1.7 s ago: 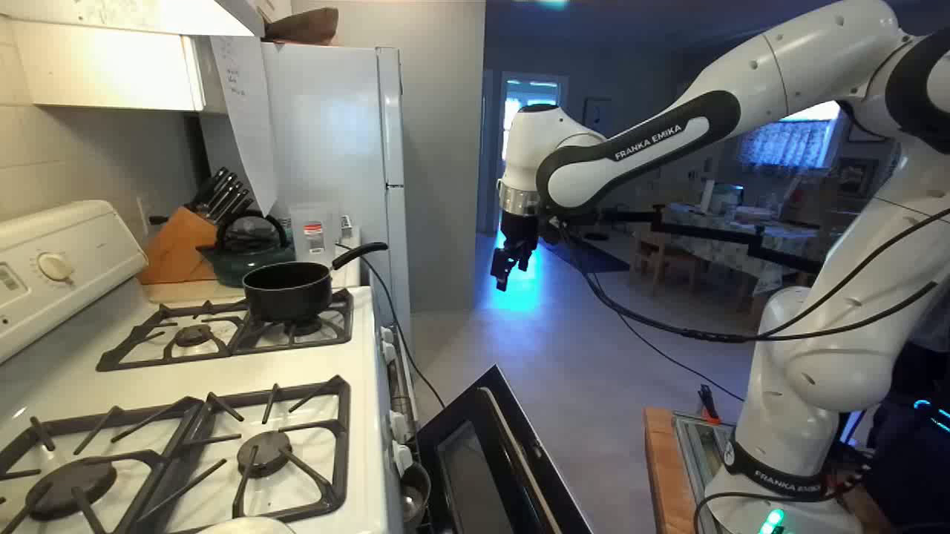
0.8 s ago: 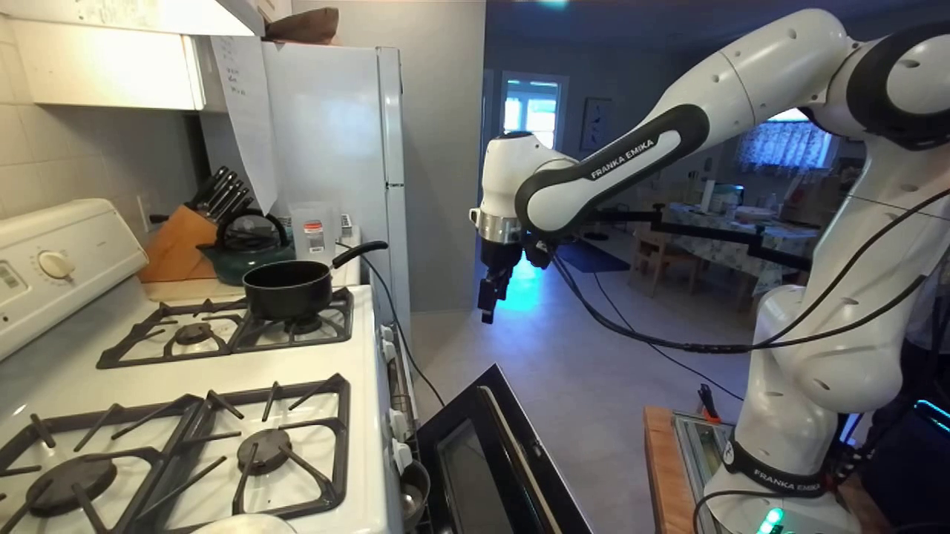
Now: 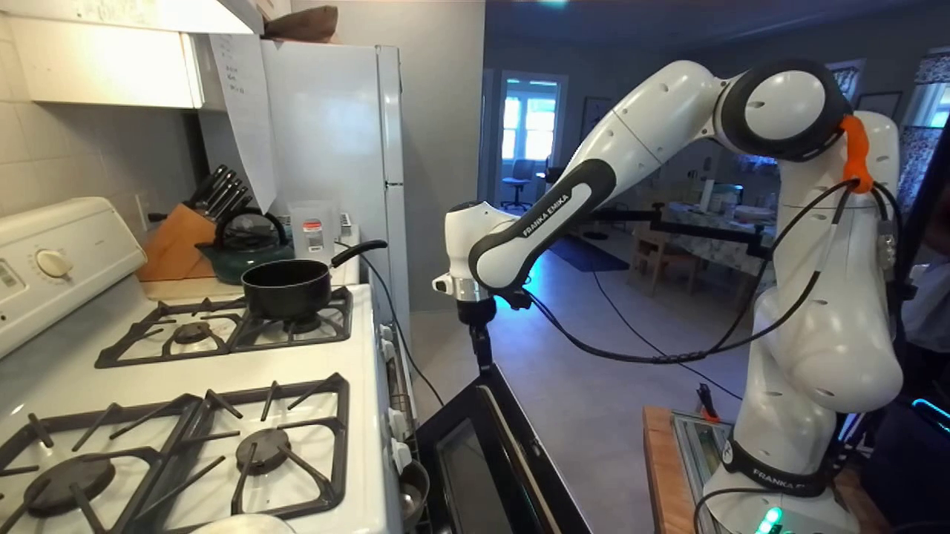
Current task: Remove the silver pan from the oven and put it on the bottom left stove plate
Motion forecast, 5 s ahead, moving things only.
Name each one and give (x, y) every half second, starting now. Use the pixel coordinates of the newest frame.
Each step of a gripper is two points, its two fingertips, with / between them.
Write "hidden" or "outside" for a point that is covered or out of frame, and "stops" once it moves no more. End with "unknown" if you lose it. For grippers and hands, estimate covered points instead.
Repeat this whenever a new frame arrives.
gripper: (480, 354)/(485, 376) (477, 356)/(482, 378) (471, 376)/(471, 399) (446, 402)/(440, 427) (434, 418)/(426, 444) (427, 434)/(419, 460) (420, 441)/(409, 467) (412, 454)/(400, 480) (412, 469)/(406, 482) (409, 472)/(408, 474) (410, 471)/(409, 473)

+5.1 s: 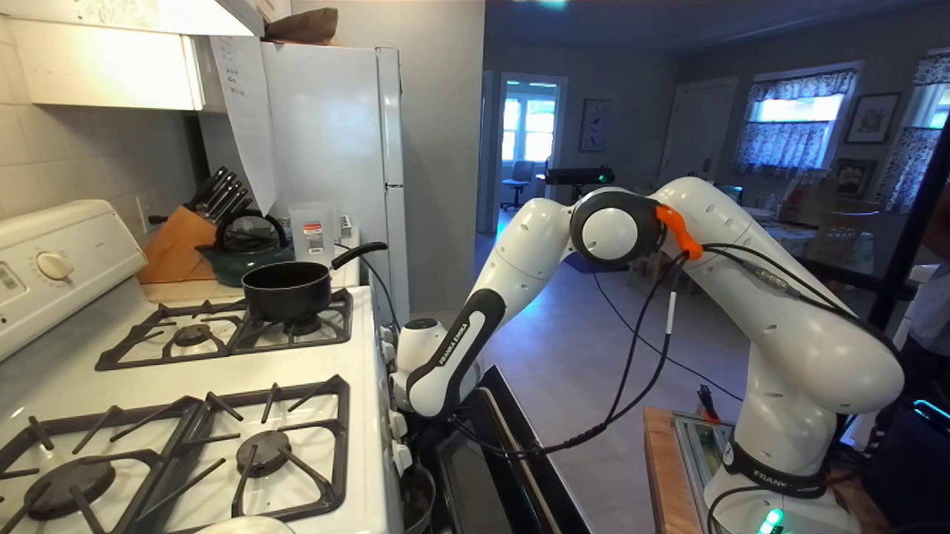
silver pan: (407, 497) (416, 487) (424, 477) (433, 466) (445, 451) (457, 435) (464, 423) (458, 416) (452, 410) (434, 398) (399, 387)
gripper: (411, 469)/(410, 471) (425, 453)/(423, 455) (438, 441)/(436, 443) (446, 433)/(445, 436) (473, 416)/(473, 419) (483, 400)/(483, 402) (464, 385)/(463, 387) (461, 378)/(461, 380) (453, 372)/(453, 373) (435, 363)/(435, 365) (404, 346)/(404, 347)

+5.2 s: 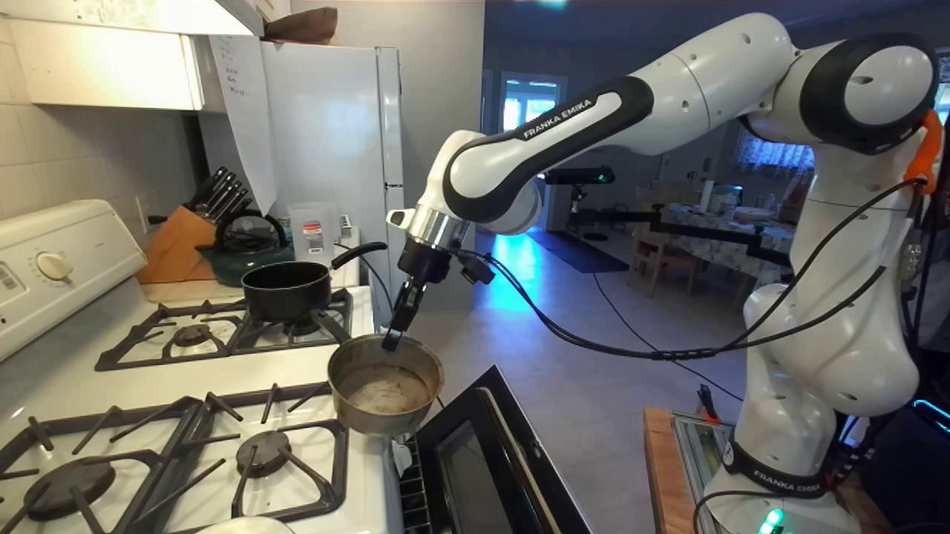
silver pan: (383, 383) (353, 390) (324, 397) (301, 404) (291, 409) (284, 412) stops
gripper: (389, 346)/(389, 347) (357, 351)/(356, 352) (336, 357)/(334, 358) (324, 368)/(323, 369) (316, 370)/(314, 371) (312, 373)/(310, 374) (312, 369)/(301, 375) (318, 355)/(291, 367) (355, 345)/(329, 357) (401, 334)/(382, 352) (423, 332)/(412, 355)

